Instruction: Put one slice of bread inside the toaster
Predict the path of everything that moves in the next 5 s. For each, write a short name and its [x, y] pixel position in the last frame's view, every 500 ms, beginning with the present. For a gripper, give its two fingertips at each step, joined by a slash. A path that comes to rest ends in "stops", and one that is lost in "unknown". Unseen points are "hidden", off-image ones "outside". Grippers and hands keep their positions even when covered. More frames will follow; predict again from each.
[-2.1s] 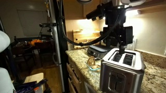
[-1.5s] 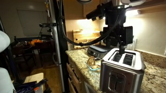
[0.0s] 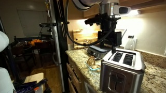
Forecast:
gripper: [113, 53]/[102, 49] [111, 53]/[101, 49] [108, 53]/[98, 50] [104, 52]/[94, 49] [101, 52]/[92, 49] [100, 54]/[92, 51] [99, 53]/[91, 51] [98, 53]/[90, 51] [96, 56]/[89, 53] [93, 57]/[86, 54] [93, 57]/[86, 54]

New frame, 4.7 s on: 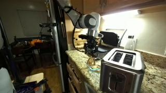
slice of bread: [91, 62] [91, 62] [91, 62] [91, 62] [91, 62] [91, 62] [91, 62] [91, 62] [93, 62] [96, 61] [98, 57]
gripper: [93, 57]/[86, 54] [93, 57]/[86, 54] [94, 58]/[87, 55] [94, 59]/[87, 56] [94, 60]/[88, 57] [94, 61]/[88, 57] [93, 60]/[90, 58] [93, 60]/[92, 59] [94, 60]/[93, 60] [97, 58]/[96, 58] [100, 54]/[99, 54]

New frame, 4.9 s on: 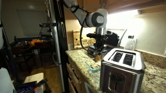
slice of bread: [98, 57] [100, 55] [100, 53] [101, 50] [102, 49] [104, 48] [106, 47] [109, 46] [113, 46] [115, 47] [116, 47]
gripper: [99, 55]/[98, 55] [100, 53]/[99, 52] [101, 51]/[99, 50] [101, 47]/[100, 47] [103, 45]/[102, 45] [105, 45]/[103, 45] [107, 44]/[105, 44] [110, 42]/[108, 42] [114, 42]/[112, 42] [116, 43]/[114, 43] [117, 42]/[115, 42]

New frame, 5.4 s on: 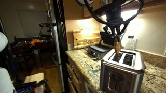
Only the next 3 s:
slice of bread: [117, 46] [118, 47] [119, 46] [118, 46] [116, 46] [117, 52] [118, 58]
gripper: [119, 42]/[116, 42] [120, 44]/[117, 44] [120, 42]/[118, 43] [119, 42]/[117, 42] [117, 43]/[115, 43] [117, 43]/[115, 43] [120, 42]/[113, 42]

